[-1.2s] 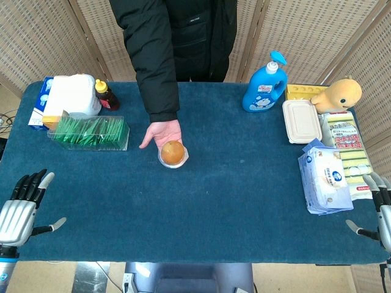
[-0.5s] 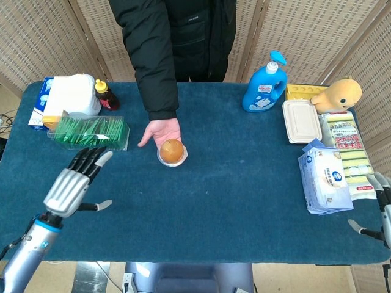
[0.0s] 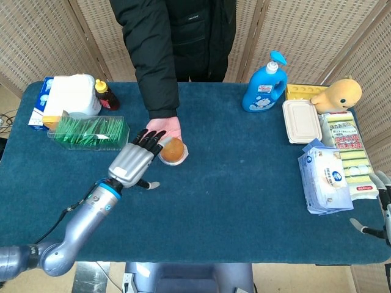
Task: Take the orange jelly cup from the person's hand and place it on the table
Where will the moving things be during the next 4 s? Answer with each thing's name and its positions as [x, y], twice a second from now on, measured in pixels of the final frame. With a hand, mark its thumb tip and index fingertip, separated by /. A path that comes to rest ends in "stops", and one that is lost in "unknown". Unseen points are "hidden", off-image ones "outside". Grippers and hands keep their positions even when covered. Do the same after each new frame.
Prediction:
orange jelly cup: [173, 151] [175, 149] [174, 147] [177, 145] [178, 145] [159, 155] [143, 167] [142, 173] [142, 173]
left robot hand: [159, 183]/[172, 137] [173, 167]/[182, 125] [176, 163]/[181, 129] [179, 160]/[183, 128] [180, 160]/[185, 126] [161, 171]/[165, 138] [145, 181]/[149, 152] [133, 189]/[137, 155] [118, 193]/[122, 150]
human hand: [140, 143]/[168, 161] [141, 142]/[170, 159] [137, 141]/[169, 158] [137, 140]/[170, 158] [141, 140]/[174, 158] [139, 139]/[173, 158] [136, 138]/[171, 157] stops

